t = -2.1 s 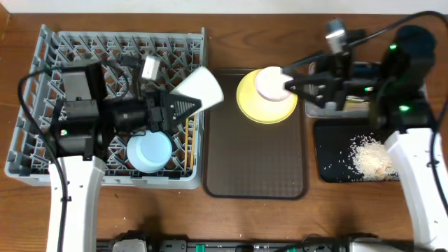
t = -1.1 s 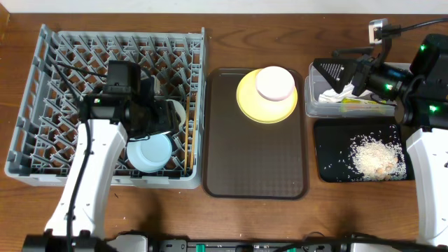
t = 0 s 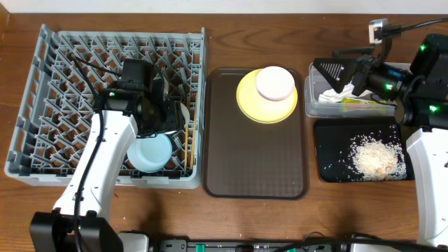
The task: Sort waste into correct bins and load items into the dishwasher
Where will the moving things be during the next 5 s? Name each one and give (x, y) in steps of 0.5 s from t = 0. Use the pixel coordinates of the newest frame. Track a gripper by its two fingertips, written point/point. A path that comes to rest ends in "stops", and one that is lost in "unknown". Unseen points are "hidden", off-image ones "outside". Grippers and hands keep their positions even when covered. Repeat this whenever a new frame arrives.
pink bowl: (274, 83) (274, 83) (274, 83) (274, 83) (274, 83) (273, 86) (265, 102) (262, 104) hidden (262, 102) (262, 102)
robot's left gripper: (161, 124)/(183, 120) (162, 126)/(184, 122) (161, 122)/(185, 118) (180, 67)/(206, 66) (262, 79)/(283, 84) (273, 90)/(285, 94) (250, 103)/(256, 105) (254, 91)/(268, 96) (274, 104)/(288, 110) (271, 110)/(281, 114) (271, 110)/(278, 114)

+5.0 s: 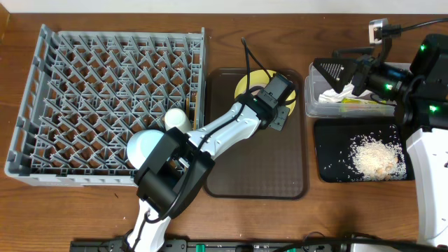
pink bowl: (262, 102) (257, 103) (250, 75) (190, 43) (158, 62) (144, 76) (141, 79) (139, 82) (139, 83) (139, 91) (138, 98)
robot's left gripper: (271, 110)/(278, 114) (274, 111)/(275, 112) (269, 78)/(271, 79) (196, 35)/(197, 34) (149, 48)/(149, 47) (136, 63)/(135, 57) (130, 89)/(130, 76) (106, 82)/(112, 74) (139, 60)/(141, 59) (140, 76)/(143, 75) (146, 85)/(154, 81)

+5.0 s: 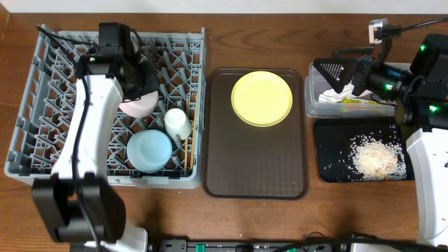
yellow plate: (262, 99) (262, 99) (257, 103) (253, 108) (251, 109) (251, 108) (250, 108) (245, 96) (221, 72) (191, 62) (187, 65)
robot's left gripper: (146, 85)/(154, 81) (228, 80)/(238, 81) (253, 113)/(255, 114) (230, 121)/(233, 122) (264, 104)/(278, 108) (275, 112)/(289, 117) (278, 117)/(280, 118) (279, 102)/(280, 102) (238, 60)/(239, 60) (185, 43)/(186, 43) (188, 42)/(188, 42)

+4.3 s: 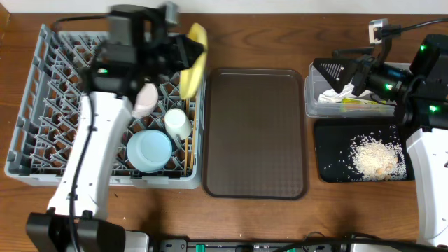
yellow plate: (193, 62) (188, 64) (184, 66) (179, 68) (175, 67) stops
robot's left gripper: (202, 47)/(203, 47) (186, 41)/(187, 41) (192, 49)/(192, 49) (184, 46)/(184, 45) (147, 53)/(152, 45) (124, 54)/(133, 41) (108, 46)/(124, 29) stops
robot's right gripper: (315, 61)/(333, 54) (315, 61)/(333, 54) (315, 61)/(333, 54) (315, 61)/(333, 54) (315, 61)/(333, 54) (315, 61)/(333, 54) (315, 61)/(333, 54) (316, 64)/(337, 60) (349, 77)/(400, 59) (376, 148)/outside (338, 141)/(392, 132)

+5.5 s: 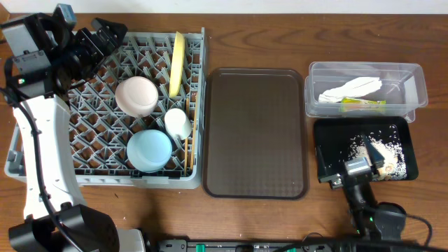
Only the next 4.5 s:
robot's left gripper: (106, 47)/(125, 27) (106, 48)/(125, 27) (106, 48)/(125, 27) (104, 92)/(127, 67) (106, 168)/(135, 148) (108, 134)/(140, 129) (118, 147)/(149, 138) stops

